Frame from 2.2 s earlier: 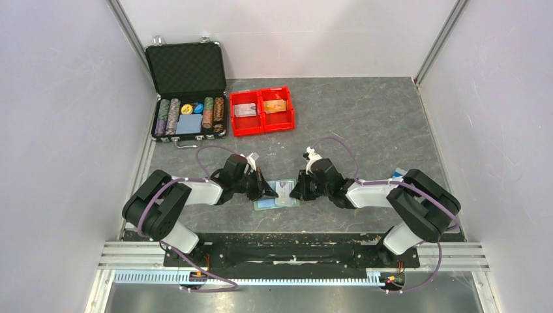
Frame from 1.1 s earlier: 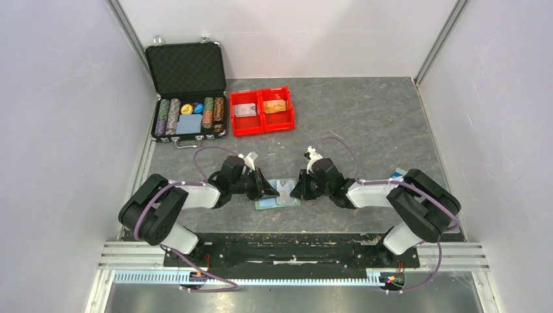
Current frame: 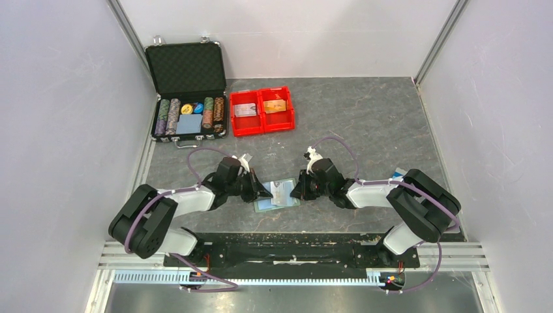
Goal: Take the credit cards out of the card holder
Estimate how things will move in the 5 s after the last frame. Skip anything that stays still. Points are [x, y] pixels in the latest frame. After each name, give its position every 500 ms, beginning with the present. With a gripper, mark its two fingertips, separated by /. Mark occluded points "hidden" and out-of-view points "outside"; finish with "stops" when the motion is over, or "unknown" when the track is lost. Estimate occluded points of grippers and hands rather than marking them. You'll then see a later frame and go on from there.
white credit card: [278, 193] [271, 192] [272, 189] [276, 189] [280, 190] [283, 185] [285, 172] [288, 164] stops
robot's left gripper: [272, 195]/[272, 195] [265, 193]/[265, 193] [265, 186]/[265, 186] [270, 190]/[270, 190] [273, 187]/[273, 187] [269, 183]/[273, 182] [266, 173]/[273, 170] [277, 171]/[280, 168] [278, 168]/[280, 165] stops
robot's right gripper: [291, 194]/[292, 194] [291, 195]/[293, 195] [290, 173]/[294, 170] [287, 181]/[291, 175] [285, 185]/[286, 181] [283, 181]/[283, 181] [290, 166]/[290, 166] [296, 158]/[296, 158] stops

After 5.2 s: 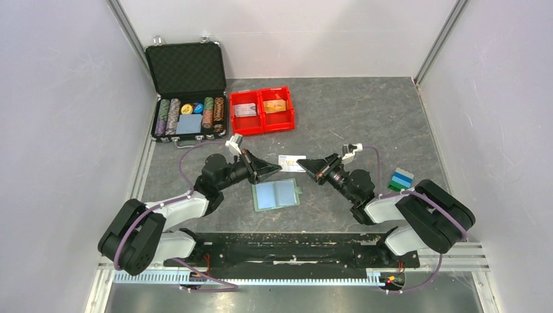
white credit card: [292, 163] [277, 153] [243, 126] [240, 114] [245, 107] [246, 106] [247, 105] [247, 103] [247, 99] [247, 101] [246, 105]
robot's left gripper: [281, 167]/[281, 167] [270, 158]/[270, 158] [235, 124]/[235, 124] [236, 113]/[236, 113] [240, 106]/[240, 106] [242, 106]/[242, 106] stops
robot's right gripper: [297, 161]/[297, 161] [295, 164]/[299, 169] [299, 169]/[308, 168] [302, 166]/[316, 164] stops

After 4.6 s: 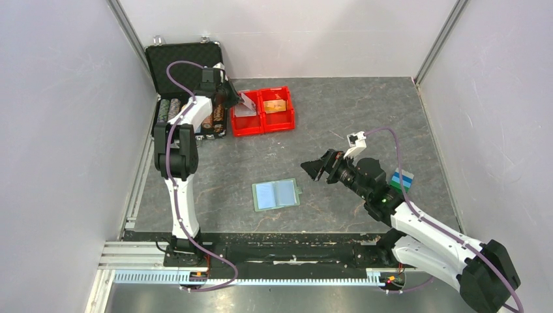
robot's left gripper: [243, 101]/[243, 101] [237, 105]/[250, 98] [234, 104]/[250, 97] [234, 97]/[246, 92] [234, 144]/[247, 139] [247, 191]/[256, 187] [256, 193]/[258, 192] [256, 199]/[257, 199] [259, 204]/[259, 204] stops
robot's right gripper: [302, 164]/[318, 163] [301, 163]/[317, 162] [301, 163]/[317, 162] [300, 165]/[318, 163] [297, 181]/[314, 178] [280, 192]/[295, 187] [280, 192]/[293, 187] [280, 195]/[293, 191] [281, 198]/[294, 195] [276, 198]/[287, 196] [273, 199]/[281, 197]

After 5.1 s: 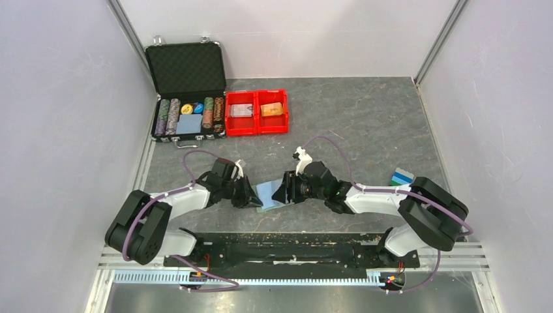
robot's left gripper: [261, 204]/[261, 204] [257, 192]/[260, 191] [254, 196]/[257, 195] [256, 199]/[259, 198] [257, 199]/[260, 198] [257, 199]/[260, 198] [258, 201]/[262, 199] [254, 193]/[259, 191] [261, 192]/[263, 192] [262, 199]/[263, 198] [263, 199]/[264, 198]
robot's right gripper: [272, 197]/[280, 195] [281, 196]/[292, 193] [282, 195]/[294, 191] [282, 196]/[294, 191] [279, 196]/[290, 192] [277, 193]/[287, 190] [271, 193]/[280, 190] [271, 199]/[278, 196] [277, 191]/[281, 189] [277, 194]/[281, 193] [280, 194]/[280, 194]

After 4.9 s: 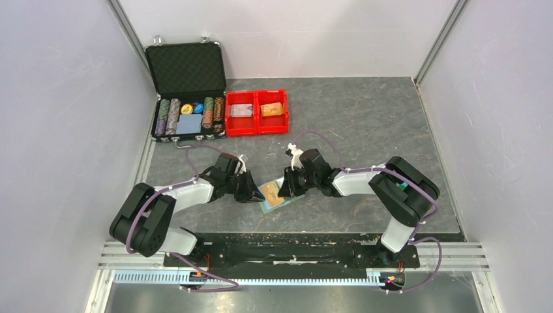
orange credit card: [273, 194] [276, 191] [290, 182] [286, 191] [278, 198] [282, 199] [282, 179] [279, 168] stops
robot's left gripper: [263, 199]/[264, 198] [263, 199]/[264, 198] [261, 194]/[268, 192] [263, 180]/[272, 179] [271, 185]/[276, 184] [277, 185]/[277, 185] [274, 167]/[274, 167] [268, 159]/[268, 159] stops
robot's right gripper: [279, 195]/[280, 194] [282, 192]/[282, 192] [296, 182]/[296, 182] [293, 191]/[293, 191] [287, 196]/[287, 196] [285, 194]/[286, 192] [289, 185]/[292, 185] [289, 178]/[289, 179] stops

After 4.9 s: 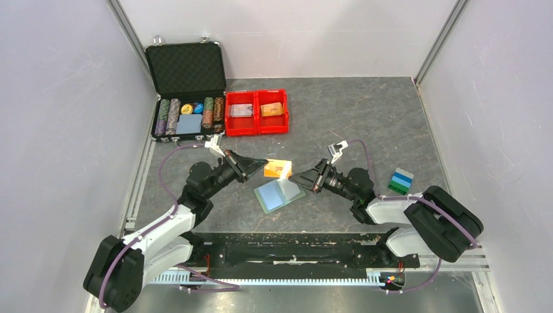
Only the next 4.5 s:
orange credit card: [278, 169] [277, 169] [275, 148] [272, 126] [273, 107] stops
robot's left gripper: [267, 160]/[267, 160] [267, 161]/[267, 161] [264, 171]/[269, 161] [248, 165]/[263, 161] [223, 171]/[245, 171] [221, 171]/[243, 172] stops
robot's right gripper: [289, 177]/[289, 178] [288, 176]/[289, 176] [288, 171]/[288, 171] [283, 132]/[283, 132] [279, 107]/[279, 107] [276, 108]/[276, 108] [277, 106]/[277, 106] [274, 104]/[275, 104] [279, 96]/[282, 96] [287, 105]/[298, 105]

